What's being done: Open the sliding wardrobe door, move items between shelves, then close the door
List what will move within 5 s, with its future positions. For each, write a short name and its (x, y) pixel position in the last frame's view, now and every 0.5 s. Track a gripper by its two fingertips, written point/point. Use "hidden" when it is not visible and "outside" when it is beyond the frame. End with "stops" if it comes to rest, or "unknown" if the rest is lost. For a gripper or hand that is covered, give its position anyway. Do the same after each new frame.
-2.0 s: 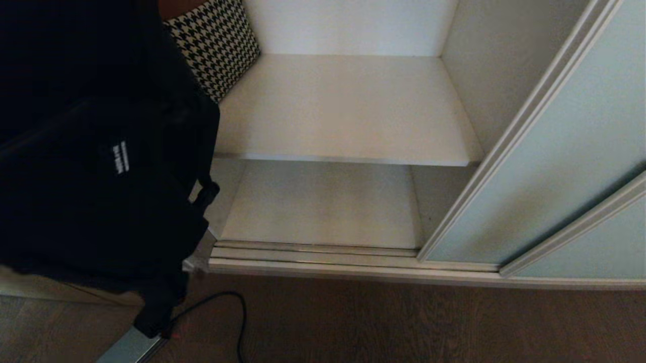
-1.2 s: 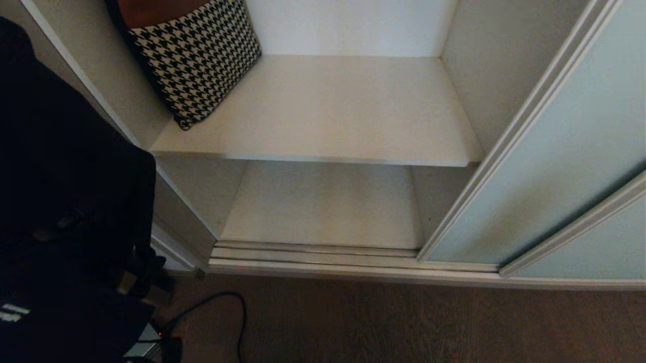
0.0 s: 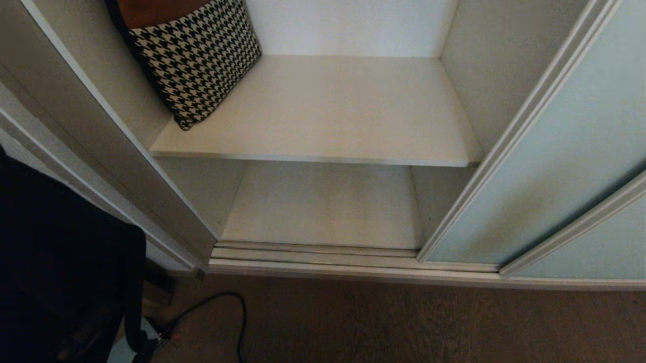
black fabric bag: (40, 287) (47, 296) (55, 296) (60, 294) (65, 293) (73, 295) (83, 299) (107, 295) (129, 293) (148, 294) (167, 294)

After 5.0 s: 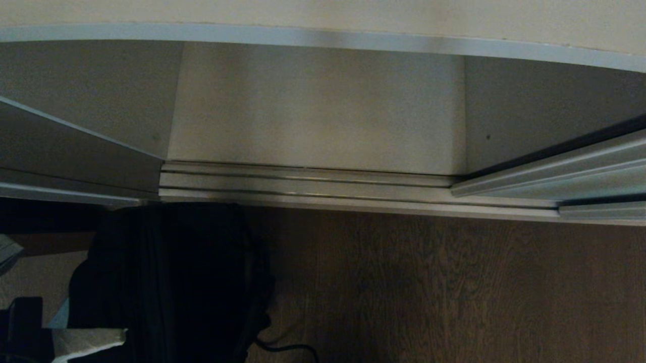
black fabric bag: (167, 294) (183, 282) (204, 254) (224, 229) (246, 209) (269, 186) (256, 163) (237, 128) (225, 111) (220, 109) (221, 116)
left gripper: (127, 334)/(123, 342) (151, 295)/(147, 303) (173, 247)/(169, 253) (194, 193)/(190, 197) (213, 146)/(209, 150) (230, 119)/(225, 126) (230, 98)/(224, 104) (212, 68)/(206, 73) (194, 51)/(189, 55) (188, 42)/(188, 46) (194, 49)/(199, 52)

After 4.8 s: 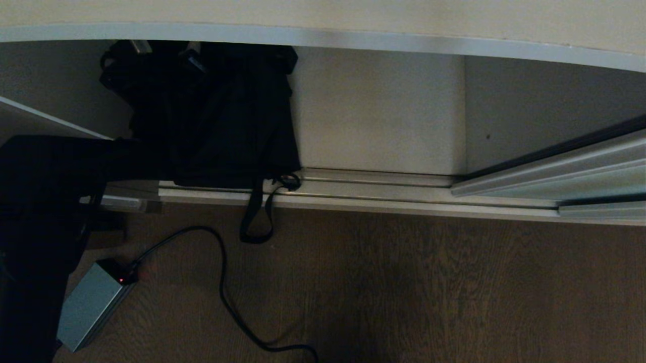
black fabric bag: (221, 111) (221, 124) (219, 125) (219, 124) (220, 120) (220, 120) (220, 120) (220, 120) (221, 113) (224, 96) (227, 82)
left gripper: (193, 39)/(198, 42) (195, 64)/(201, 67) (200, 88)/(206, 91) (200, 88)/(206, 91) (207, 92)/(213, 96) (209, 90)/(215, 95) (213, 92)/(219, 97) (215, 93)/(221, 98) (214, 88)/(220, 93) (212, 73)/(219, 78) (209, 58)/(216, 64)

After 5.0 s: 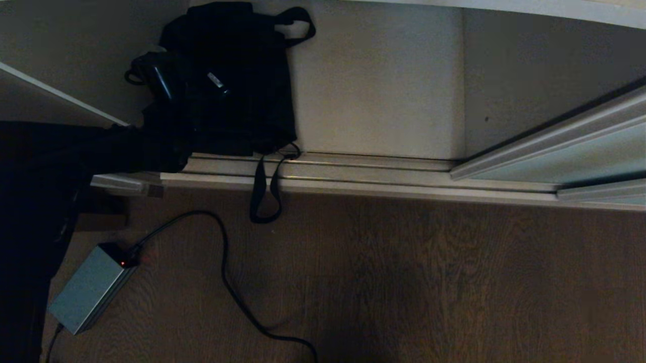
left gripper: (209, 58)/(216, 64) (203, 79)/(233, 104) (226, 114)/(257, 146) (245, 143)/(270, 176) (249, 151)/(271, 183) (251, 154)/(272, 186) (256, 155)/(276, 188) (259, 157)/(277, 188) (261, 158)/(277, 185) (256, 149)/(272, 171) (245, 128)/(263, 147)

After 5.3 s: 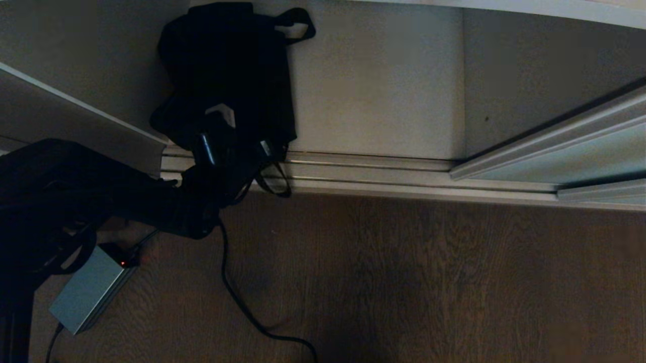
left gripper: (238, 115)/(256, 131) (232, 94)/(253, 108) (236, 80)/(251, 89) (237, 64)/(245, 69) (222, 46)/(227, 50) (207, 41)/(212, 46) (203, 58)/(208, 62) (199, 74)/(204, 78) (190, 56)/(195, 60) (196, 37)/(201, 41) (212, 52)/(219, 57)

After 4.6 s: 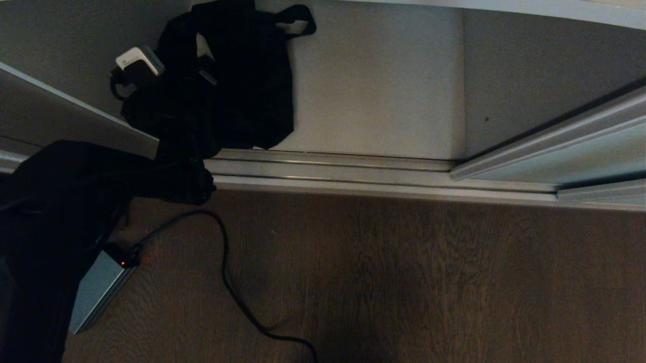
left gripper: (198, 33)/(203, 37) (215, 57)/(223, 62) (231, 79)/(241, 85) (243, 102)/(254, 110) (242, 93)/(251, 100) (241, 84)/(249, 91) (255, 90)/(262, 97) (253, 92)/(260, 99) (236, 82)/(251, 103) (225, 73)/(248, 103) (225, 77)/(250, 108)

